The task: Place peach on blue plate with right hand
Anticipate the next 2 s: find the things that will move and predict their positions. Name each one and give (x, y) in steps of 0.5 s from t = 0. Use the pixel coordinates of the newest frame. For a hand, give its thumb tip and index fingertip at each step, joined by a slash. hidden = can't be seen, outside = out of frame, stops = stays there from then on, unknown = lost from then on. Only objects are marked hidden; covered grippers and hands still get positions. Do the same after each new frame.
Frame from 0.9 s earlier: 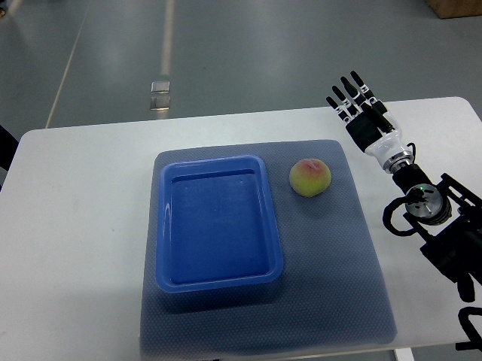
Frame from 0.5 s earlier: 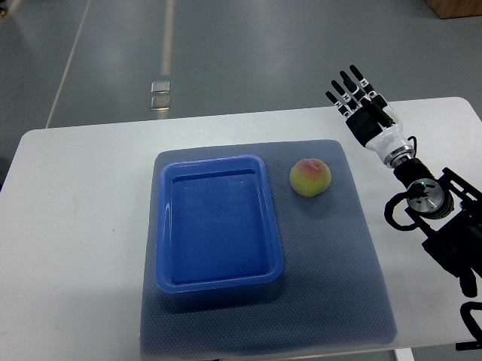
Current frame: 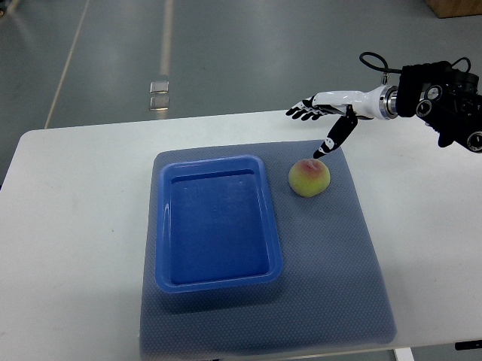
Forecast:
yellow-red peach: (310, 178) (310, 178) (300, 159) (243, 153) (195, 206)
right robot hand: (315, 156)/(287, 114) (320, 188)/(285, 150) (307, 174)/(280, 144) (249, 171)/(222, 141) (203, 223)/(175, 196)

